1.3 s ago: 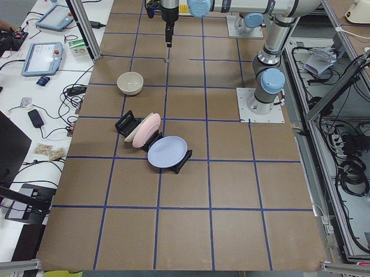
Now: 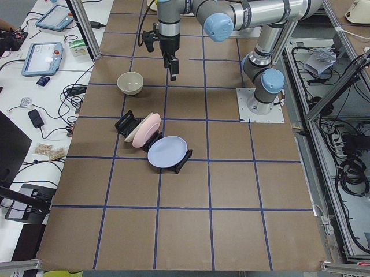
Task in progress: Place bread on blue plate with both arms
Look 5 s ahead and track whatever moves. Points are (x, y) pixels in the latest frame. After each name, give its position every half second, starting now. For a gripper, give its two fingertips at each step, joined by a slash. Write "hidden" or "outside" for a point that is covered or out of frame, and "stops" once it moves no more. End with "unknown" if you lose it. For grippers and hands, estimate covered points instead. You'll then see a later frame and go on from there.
blue plate: (168, 152) (168, 152) (168, 152) (168, 152) (168, 152) (169, 152) (173, 140) (182, 113) (186, 85) (175, 56) (174, 52)
yellow ridged bread: hidden (185, 8) (185, 8) (185, 8) (185, 8) (185, 8) (184, 7) (182, 4) (181, 2) hidden hidden
left gripper (near arm): (173, 81)/(174, 76) (180, 130)/(182, 125) (181, 154)/(184, 150) (180, 162)/(183, 158) (179, 169)/(182, 165) (181, 168)/(183, 165) (185, 154)/(186, 152) (192, 124)/(193, 122) (195, 94)/(197, 92) (183, 63)/(185, 61) (181, 59)/(183, 57)

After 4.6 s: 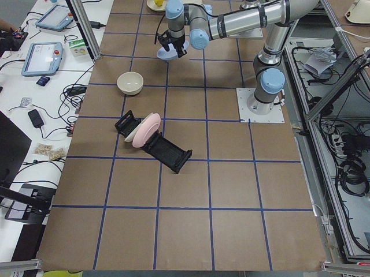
yellow ridged bread: hidden hidden (176, 13) (173, 20) (173, 33) (175, 50) (176, 52) (177, 53) stops
left gripper (near arm): (181, 57)/(183, 55) (182, 60)/(183, 58) (182, 63)/(183, 61) (176, 64)/(178, 60) (173, 59)/(174, 55) (172, 50)/(173, 47) (172, 49)/(172, 46) stops
right gripper (far arm): outside outside (174, 15)/(174, 11) (172, 22)/(172, 19) (171, 35)/(171, 32) (173, 52)/(173, 48) (173, 53)/(173, 49) (172, 53)/(173, 50) (172, 54)/(173, 50) outside outside

